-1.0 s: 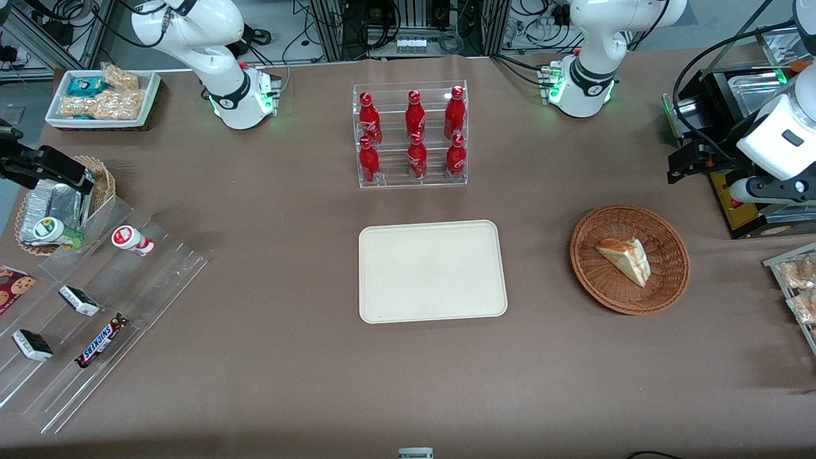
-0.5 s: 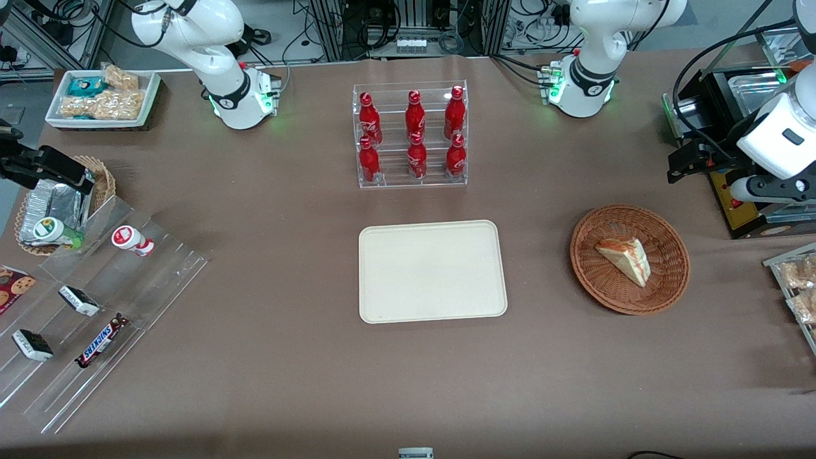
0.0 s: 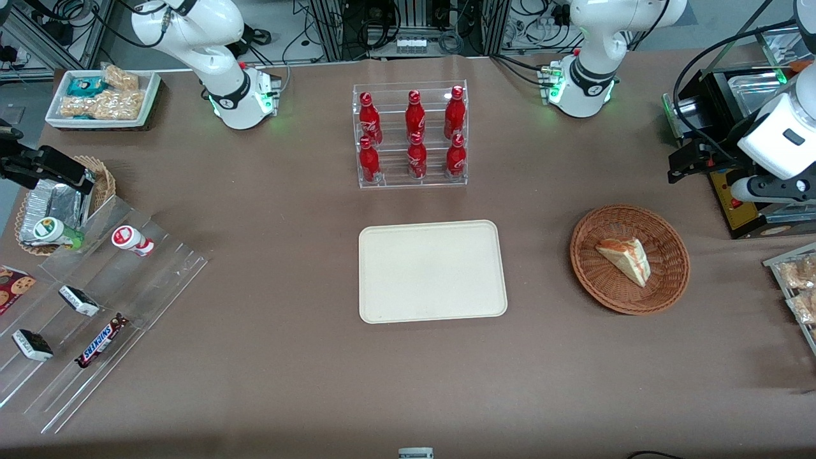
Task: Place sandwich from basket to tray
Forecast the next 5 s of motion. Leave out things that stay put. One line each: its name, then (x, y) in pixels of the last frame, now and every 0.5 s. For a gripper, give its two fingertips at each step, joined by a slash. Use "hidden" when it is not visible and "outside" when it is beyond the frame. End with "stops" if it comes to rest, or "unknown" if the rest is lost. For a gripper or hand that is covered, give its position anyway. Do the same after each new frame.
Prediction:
wedge sandwich: (626, 259) (626, 259) (626, 259) (626, 259) (626, 259) (626, 259) (571, 264) (515, 270) (459, 275) (435, 273) (432, 272)
gripper: (673, 178)/(726, 180) (671, 207)/(719, 205) (640, 228)/(680, 224) (628, 244)/(657, 226) (622, 260)/(639, 232) (622, 260)/(629, 245) (613, 257)/(618, 248) (527, 255)/(532, 251) (457, 257)/(462, 255) (432, 258)/(437, 256) (419, 263)/(442, 258)

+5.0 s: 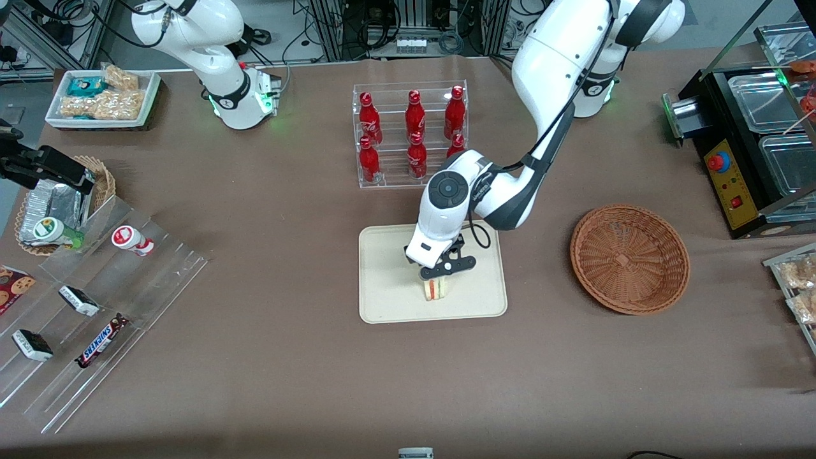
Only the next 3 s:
gripper: (421, 263)/(441, 258) (420, 251)/(457, 241) (480, 256)/(519, 245) (594, 239)/(638, 233) (666, 208)/(715, 206) (694, 193)/(749, 194) (684, 194)/(737, 196)

